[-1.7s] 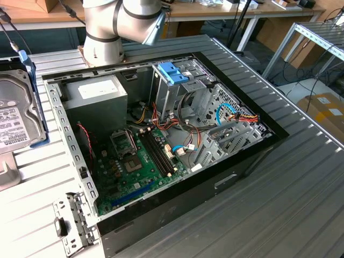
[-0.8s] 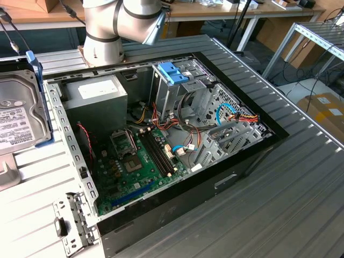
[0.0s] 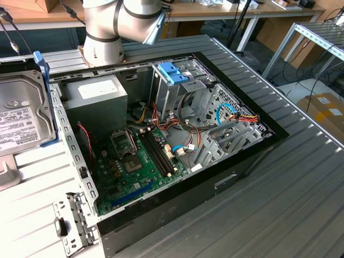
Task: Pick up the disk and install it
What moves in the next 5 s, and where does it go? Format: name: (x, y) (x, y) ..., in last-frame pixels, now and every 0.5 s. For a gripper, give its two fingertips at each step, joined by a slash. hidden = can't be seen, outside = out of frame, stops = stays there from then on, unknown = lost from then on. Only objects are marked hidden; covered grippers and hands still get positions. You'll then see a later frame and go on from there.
hard disk in blue caddy: (3, 109) (7, 109) (11, 109) (14, 108) (18, 108) (21, 108) (25, 108) (28, 108) (31, 108) (35, 108) (38, 108)
gripper: outside outside outside outside outside outside outside/(3, 116) (2, 98)/(7, 116) (6, 98)/(12, 116) (10, 98)/(15, 116) (15, 98)/(20, 115)

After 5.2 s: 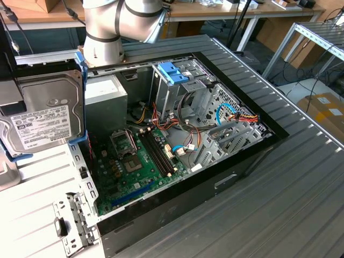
hard disk in blue caddy: (39, 108) (43, 107) (46, 107) (49, 107) (52, 107) (55, 107) (58, 107) (61, 106) (63, 106) (66, 106) (68, 106)
gripper: (16, 98)/(22, 115) (21, 97)/(27, 115) (25, 97)/(31, 114) (28, 97)/(35, 114) (32, 97)/(38, 114) (36, 96)/(42, 113) (39, 96)/(45, 113) (42, 96)/(48, 113) (45, 96)/(51, 112) (47, 96)/(54, 112) (50, 95)/(57, 112)

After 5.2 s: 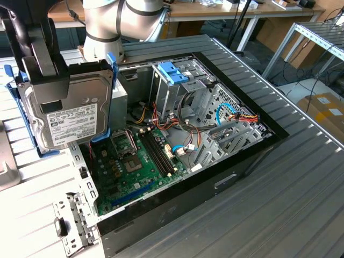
hard disk in blue caddy: (69, 106) (80, 107) (88, 107) (90, 107) (92, 108) (93, 108) (96, 108) (98, 108) (101, 109) (104, 109) (107, 110)
gripper: (51, 95)/(58, 112) (65, 95)/(73, 111) (71, 95)/(79, 111) (73, 96)/(81, 112) (75, 96)/(83, 112) (77, 96)/(85, 112) (79, 96)/(87, 112) (82, 96)/(90, 112) (85, 97)/(93, 113) (88, 97)/(96, 113) (91, 98)/(99, 113)

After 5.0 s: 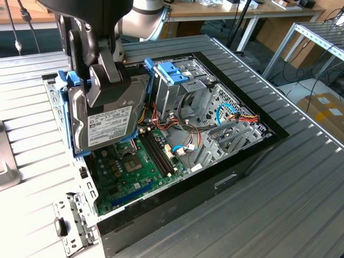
hard disk in blue caddy: (107, 110) (109, 110) (111, 111) (113, 112) (115, 112) (117, 113) (119, 113) (121, 114) (123, 115) (125, 116) (128, 116)
gripper: (91, 98)/(99, 113) (94, 98)/(102, 114) (96, 99)/(105, 114) (98, 99)/(107, 115) (100, 100)/(109, 115) (103, 100)/(111, 116) (105, 101)/(113, 117) (107, 102)/(115, 118) (109, 103)/(118, 118) (112, 104)/(121, 119) (114, 104)/(123, 120)

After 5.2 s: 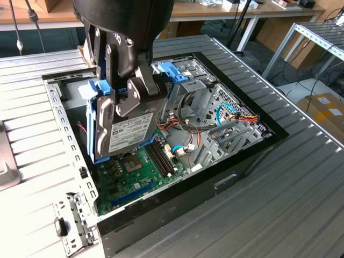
hard disk in blue caddy: (128, 117) (130, 117) (132, 118) (134, 118) (136, 119) (138, 120) (140, 121) (141, 122) (143, 123) (145, 124) (147, 125)
gripper: (115, 105)/(124, 120) (117, 105)/(126, 121) (119, 106)/(128, 122) (121, 107)/(130, 122) (123, 107)/(132, 123) (125, 108)/(135, 124) (127, 109)/(137, 124) (129, 110)/(139, 125) (131, 110)/(140, 126) (133, 111)/(142, 127) (134, 112)/(144, 128)

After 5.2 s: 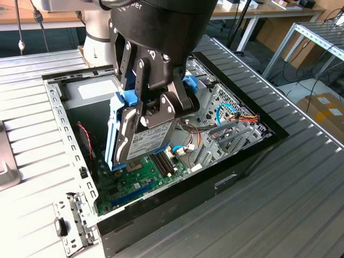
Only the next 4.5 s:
hard disk in blue caddy: (148, 125) (151, 126) (154, 127) (156, 128) (159, 128) (161, 129) (163, 129) (165, 129) (167, 130) (169, 131)
gripper: (136, 113)/(146, 129) (139, 114)/(148, 130) (142, 114)/(152, 130) (145, 115)/(155, 130) (147, 115)/(157, 131) (150, 115)/(160, 131) (152, 116)/(162, 132) (154, 116)/(164, 132) (156, 117)/(167, 132) (158, 117)/(168, 133)

